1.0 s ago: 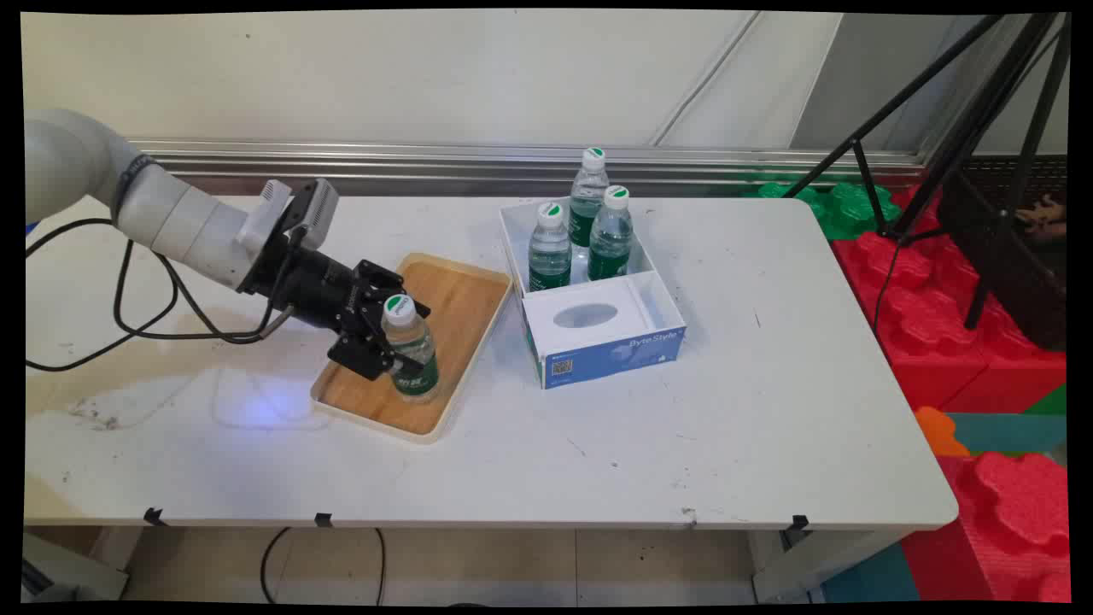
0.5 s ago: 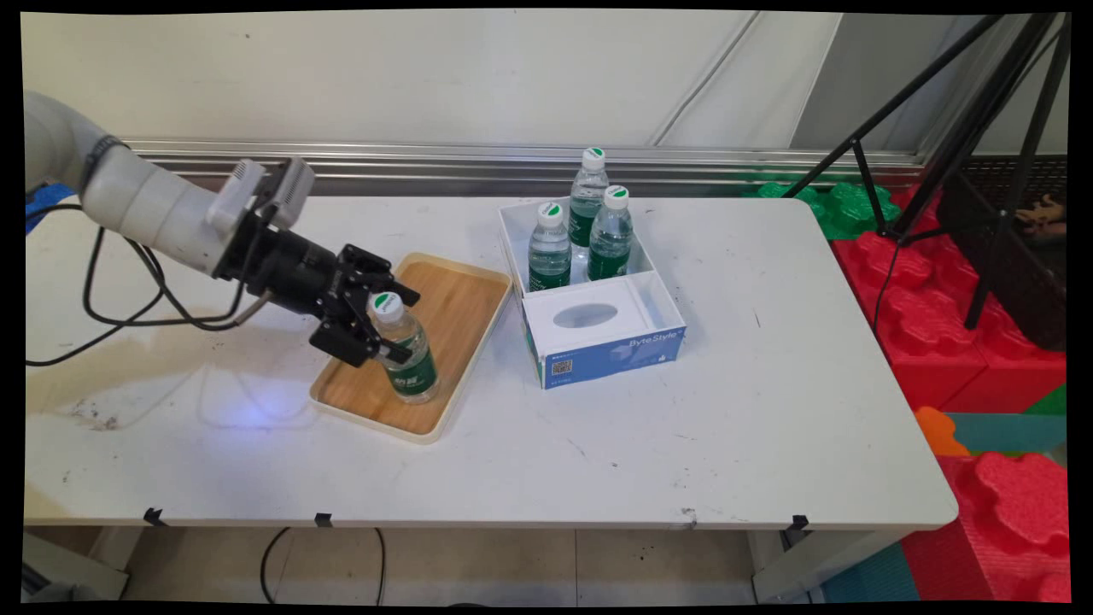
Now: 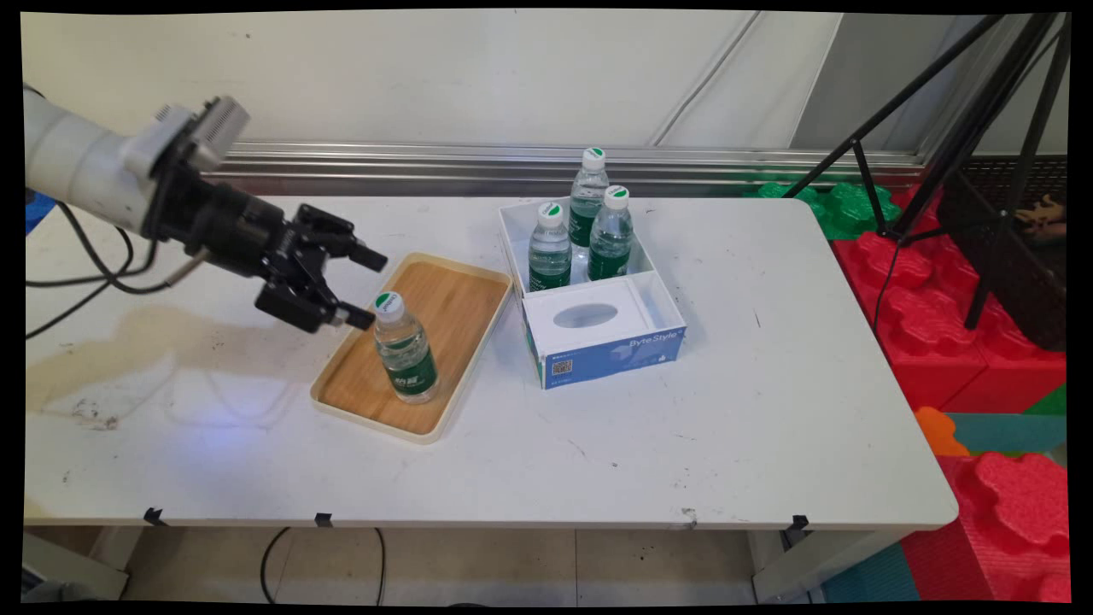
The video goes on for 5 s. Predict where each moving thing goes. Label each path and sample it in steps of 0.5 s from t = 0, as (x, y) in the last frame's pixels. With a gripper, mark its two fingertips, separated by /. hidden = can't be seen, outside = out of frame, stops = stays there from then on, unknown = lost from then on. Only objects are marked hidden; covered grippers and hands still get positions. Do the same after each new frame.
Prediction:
water bottle with green label: (550, 256) (550, 256) (550, 256) (550, 256) (550, 256) (550, 256) (550, 256) (553, 250) (555, 245) (550, 221) (534, 182)
black robot gripper: (372, 321)/(386, 263) (361, 263)/(373, 209) (402, 213)/(405, 163) (457, 218)/(452, 170) (505, 241)/(497, 194) (542, 259)/(534, 216) (562, 272)/(553, 229) (568, 273)/(561, 231) (564, 263)/(563, 229) (565, 239)/(562, 205) (551, 201)/(547, 167)

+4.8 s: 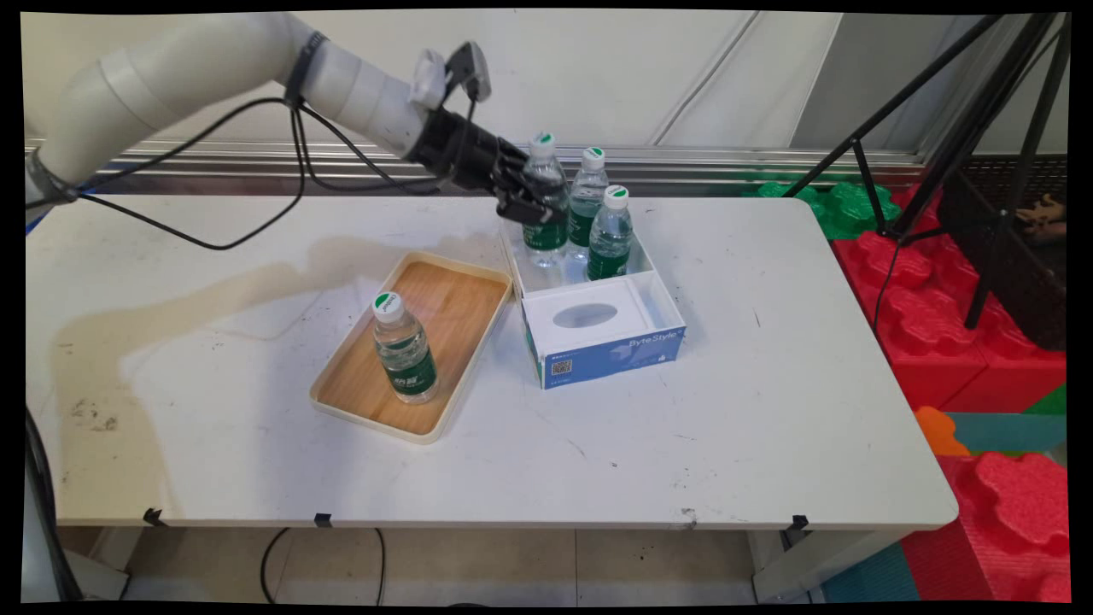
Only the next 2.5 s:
water bottle with green label: (545, 200) (516, 158) (461, 149) (421, 190) (427, 228) (434, 263)
black robot gripper: (562, 219)/(558, 184) (533, 177)/(527, 143) (476, 169)/(473, 133) (436, 211)/(436, 170) (440, 248)/(441, 207) (444, 282)/(446, 243)

